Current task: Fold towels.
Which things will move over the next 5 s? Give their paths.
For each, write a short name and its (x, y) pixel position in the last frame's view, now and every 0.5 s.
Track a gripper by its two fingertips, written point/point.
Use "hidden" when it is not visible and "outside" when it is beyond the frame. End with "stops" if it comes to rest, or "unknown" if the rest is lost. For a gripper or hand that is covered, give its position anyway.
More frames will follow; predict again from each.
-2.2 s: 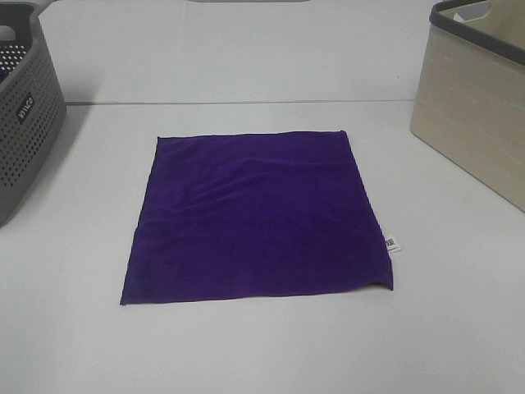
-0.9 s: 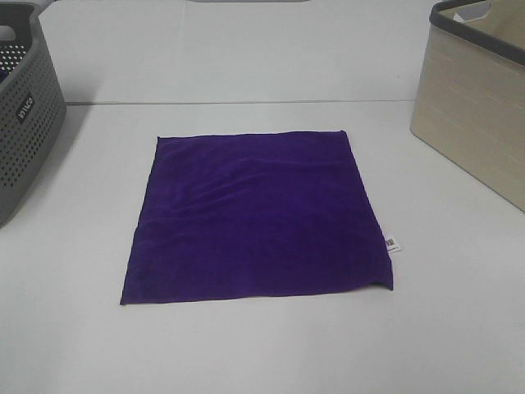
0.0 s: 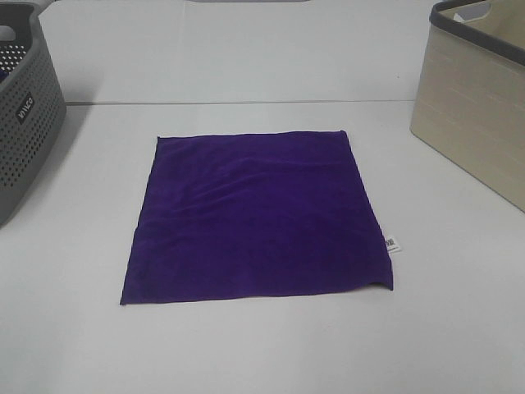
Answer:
purple towel: (255, 218) (255, 218) (255, 218) (255, 218) (255, 218) (255, 218) (255, 218) (255, 218) (255, 218) (260, 217) (265, 196)
left gripper: outside outside outside outside outside (112, 244)/(57, 260) (123, 252)/(68, 269) (131, 252)/(80, 273) (175, 257)/(120, 277) (192, 271)/(165, 281) (190, 231)/(182, 235)
right gripper: outside outside outside outside (462, 182)/(497, 207) (403, 200)/(451, 223) (397, 227)/(445, 250) (387, 233)/(433, 260) (352, 241)/(394, 262) (344, 259)/(364, 267) (353, 232)/(360, 234)

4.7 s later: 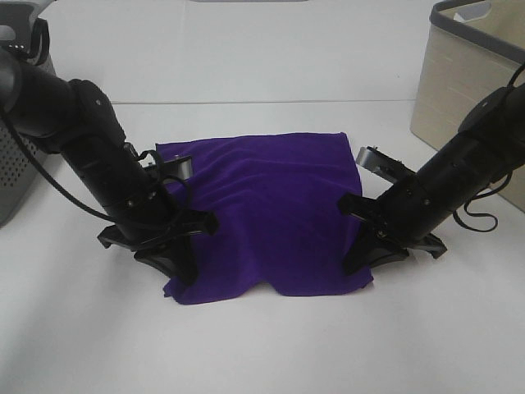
purple towel: (264, 217) (265, 178) (260, 135) (257, 151) (256, 156) (256, 157) (257, 157) (266, 157) (269, 158) (267, 160) (266, 164)
left gripper: (193, 279)/(185, 282) (187, 189)/(180, 194) (186, 111)/(179, 115) (189, 138)/(181, 142) (180, 139)/(145, 145) (175, 151)/(126, 162) (190, 155)/(145, 170) (202, 162)/(182, 170) (222, 154)/(213, 158) (247, 136)/(238, 140) (265, 145)/(257, 148)
right gripper: (346, 268)/(354, 269) (356, 197)/(363, 200) (336, 80)/(342, 85) (328, 119)/(334, 123) (328, 132)/(358, 130) (336, 128)/(382, 124) (340, 127)/(388, 124) (342, 131)/(391, 129) (348, 115)/(397, 114) (355, 89)/(406, 89) (360, 67)/(412, 68)

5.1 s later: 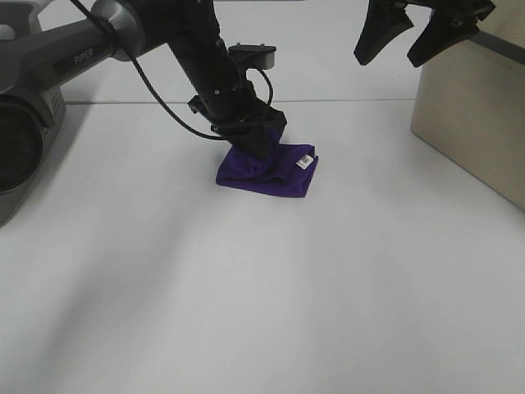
purple towel: (267, 166) (267, 165) (267, 163) (267, 163) (267, 163) (273, 162) (288, 160) (299, 160) stops
left gripper: (268, 154)/(260, 157) (306, 135)/(263, 133) (318, 95)/(277, 97) (187, 44)/(140, 42) (148, 36)/(101, 38) (145, 35)/(99, 38) (146, 35)/(100, 38) stops
right gripper: (360, 62)/(413, 63) (357, 42)/(411, 48) (359, 28)/(414, 36) (320, 46)/(367, 52) (258, 112)/(305, 103) (276, 143)/(316, 129) (312, 142)/(348, 131) (311, 138)/(340, 128) (258, 130)/(272, 122) (278, 149)/(286, 152) (318, 143)/(326, 144)

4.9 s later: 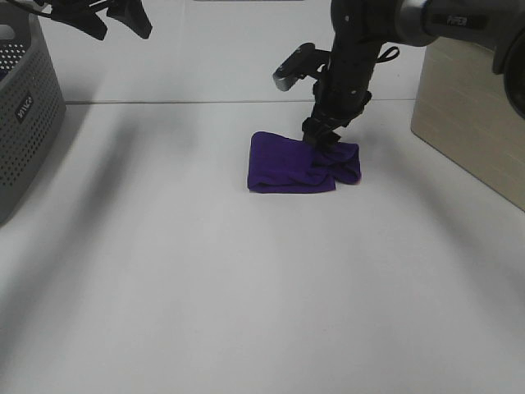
left gripper: (148, 35)/(103, 37) (148, 35)/(103, 37) (148, 35)/(103, 37) (148, 35)/(103, 37) (148, 36)/(103, 37) (140, 32)/(94, 30) outside outside outside outside outside
right gripper: (313, 146)/(322, 148) (346, 124)/(352, 127) (316, 150)/(322, 152) (335, 168)/(342, 170) (337, 171)/(344, 173) (339, 99)/(345, 102) outside outside outside outside outside

